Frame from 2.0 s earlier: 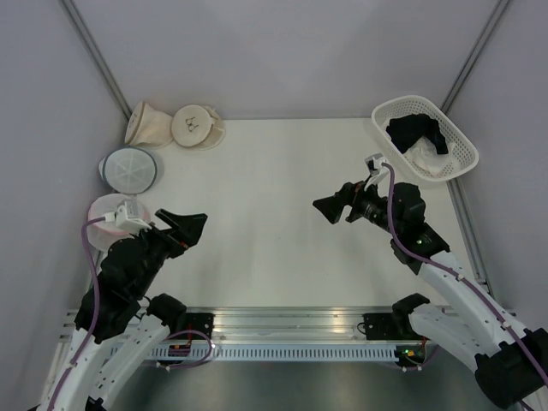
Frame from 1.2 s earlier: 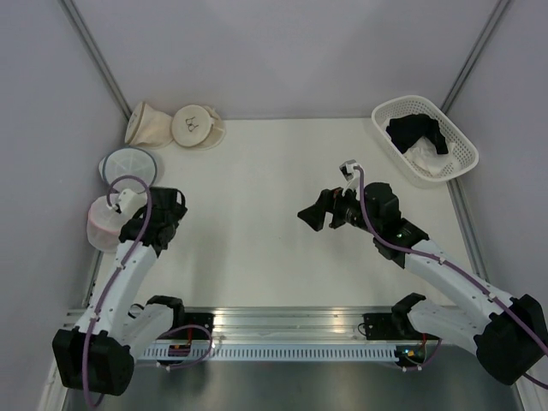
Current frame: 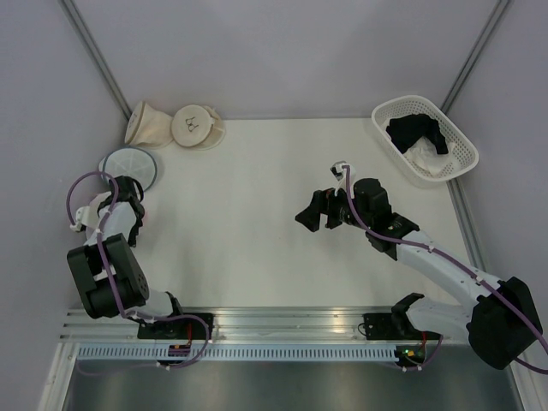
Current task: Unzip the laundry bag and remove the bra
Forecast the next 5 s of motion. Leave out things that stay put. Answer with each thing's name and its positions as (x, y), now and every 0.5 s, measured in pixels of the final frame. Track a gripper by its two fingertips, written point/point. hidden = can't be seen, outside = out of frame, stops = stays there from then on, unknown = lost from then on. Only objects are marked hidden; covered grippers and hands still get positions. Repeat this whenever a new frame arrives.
white mesh laundry bag with pink zipper: (116, 221) (119, 214) (152, 210) (207, 215) (268, 241) (285, 233) (287, 232) (287, 234) (287, 234) (281, 228) (280, 218)
robot's left gripper: (124, 247)/(125, 229) (120, 231)/(120, 231) (141, 218)/(141, 218) (197, 211)/(197, 211) (256, 228)/(256, 228) (269, 213)/(269, 213) (272, 200)/(278, 200) (231, 200)/(247, 200) (241, 231)/(251, 232) (241, 233)/(249, 236) (240, 241)/(248, 242)
robot's right gripper: (296, 217)/(316, 210) (299, 219)/(319, 211) (299, 218)/(319, 210) (312, 206)/(337, 201) (328, 202)/(355, 203) (321, 202)/(348, 199) (317, 209)/(343, 205) (308, 215)/(329, 210) (304, 228)/(319, 223) (297, 222)/(297, 222) (295, 214)/(295, 214)

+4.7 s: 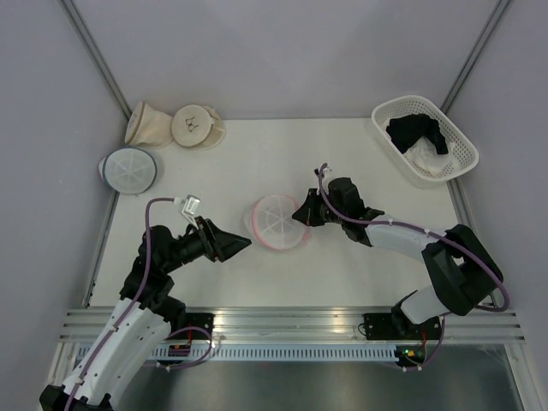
white mesh laundry bag with pink zipper: (277, 223) (283, 213) (281, 210) (273, 211) (267, 212) (258, 215) (250, 218) stops
robot's left gripper: (242, 237)/(250, 239) (237, 238)/(246, 238) (246, 237)/(259, 237) (251, 223)/(268, 221) (259, 214)/(259, 214) (253, 214)/(253, 214) (244, 212)/(244, 212) stops
robot's right gripper: (294, 216)/(294, 216) (298, 217)/(298, 217) (298, 214)/(298, 214) (287, 215)/(287, 215) (281, 215)/(281, 215) (271, 213)/(287, 218) (270, 243)/(276, 241) (260, 247)/(270, 243) (255, 234)/(264, 229) (255, 228)/(259, 226) (259, 228)/(259, 228)

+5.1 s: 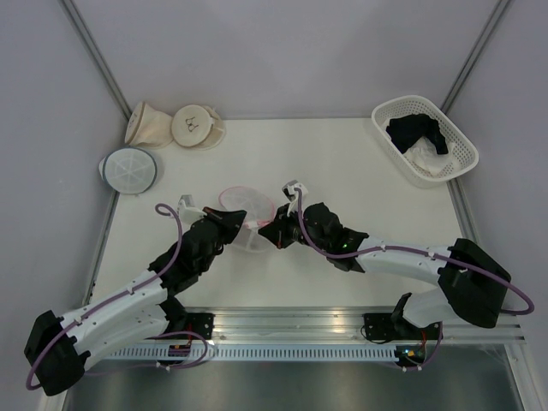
white mesh laundry bag with pink zipper: (248, 219) (254, 216) (261, 211) (271, 210) (266, 224) (261, 227) (266, 245) (272, 255) (272, 254) (262, 250) (256, 238)
robot's left gripper: (243, 211)/(243, 211) (247, 211)/(247, 211) (256, 209)/(256, 209) (259, 208)/(269, 209) (218, 214)/(236, 207) (244, 254)/(257, 240) (247, 254)/(259, 236) (249, 256)/(258, 236) (246, 258)/(251, 246) (242, 237)/(242, 237) (233, 219)/(233, 219)
robot's right gripper: (260, 230)/(260, 230) (271, 238)/(271, 238) (287, 233)/(287, 233) (301, 228)/(301, 228) (297, 227)/(297, 227) (279, 237)/(279, 237) (257, 258)/(257, 258) (255, 258)/(255, 258) (259, 258)/(259, 258) (263, 262)/(263, 262) (271, 254)/(271, 254)

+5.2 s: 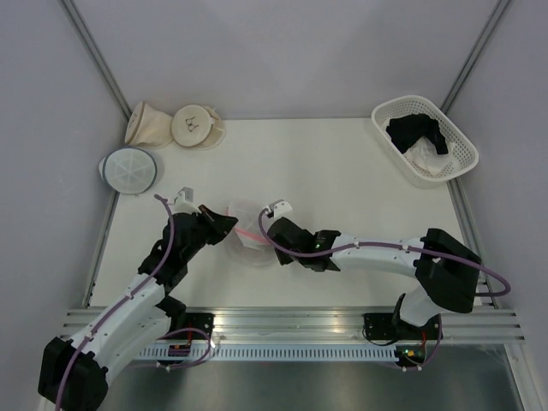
white mesh laundry bag with pink zipper: (253, 234) (271, 219) (280, 218) (277, 220) (277, 233) (274, 235) (276, 238) (276, 240) (272, 237) (257, 230) (253, 228)
robot's left gripper: (235, 218)/(235, 218) (259, 211)/(259, 211) (250, 197)/(269, 192) (233, 221)/(251, 208) (257, 219)/(272, 206) (271, 200)/(286, 204) (275, 217)/(288, 222) (291, 239)/(291, 239) (279, 227)/(279, 227) (261, 219)/(261, 219) (253, 215)/(253, 215)
robot's right gripper: (280, 249)/(280, 249) (298, 223)/(298, 223) (302, 216)/(302, 216) (283, 239)/(283, 239) (270, 248)/(270, 248) (271, 249)/(271, 249) (281, 255)/(281, 255) (275, 251)/(275, 251) (276, 249)/(276, 249) (275, 246)/(275, 246) (275, 251)/(275, 251)

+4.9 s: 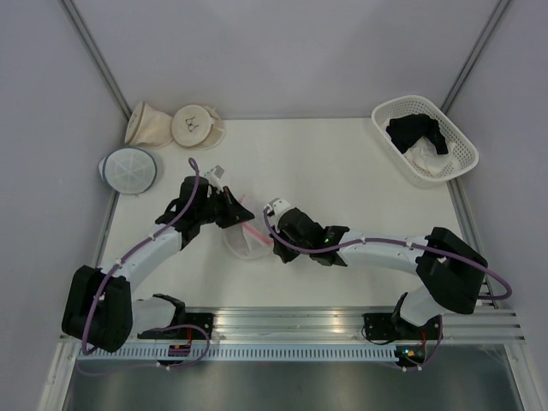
white mesh laundry bag with pink zipper: (252, 228) (255, 227) (264, 227) (265, 226) (265, 227) (266, 227) (268, 229) (269, 229) stops
robot's left gripper: (252, 215)/(252, 215) (255, 218)/(255, 218) (259, 221)/(259, 221) (254, 222)/(263, 216) (235, 221)/(247, 216) (224, 224)/(238, 218) stops
robot's right gripper: (275, 251)/(275, 251) (289, 245)/(289, 245) (302, 225)/(302, 225) (301, 221)/(312, 216) (284, 221)/(303, 212) (251, 204)/(262, 199) (261, 211)/(262, 211) (265, 207)/(265, 207) (270, 208)/(270, 208) (268, 211)/(279, 207) (273, 208)/(279, 206)

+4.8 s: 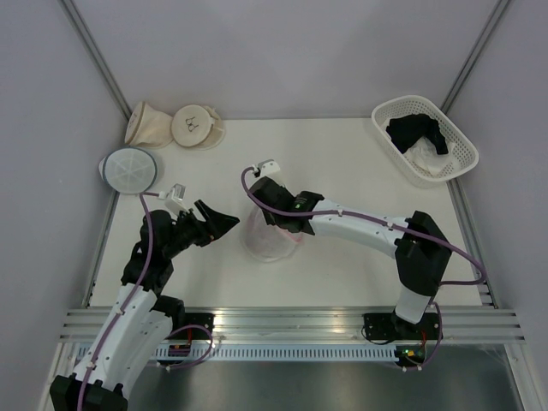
white mesh laundry bag with pink zipper: (271, 231) (276, 226) (281, 222) (282, 220) (282, 220) (282, 220) (283, 220) (283, 219) stops
robot's left gripper: (224, 225)/(237, 218) (225, 226)/(237, 219) (225, 226)/(238, 219) (226, 227)/(238, 219) (225, 226)/(238, 219) (225, 226)/(238, 219) (225, 226)/(238, 219) (225, 226)/(238, 219) (244, 219)/(257, 214) (263, 214)/(281, 216) (262, 211)/(283, 214)
robot's right gripper: (270, 210)/(276, 208) (276, 204)/(283, 202) (281, 199)/(290, 196) (283, 192)/(293, 189) (282, 189)/(291, 187) (281, 191)/(289, 189) (285, 192)/(287, 192) (298, 190)/(298, 190) (303, 199)/(303, 199) (291, 205)/(291, 205) (297, 210)/(297, 210)

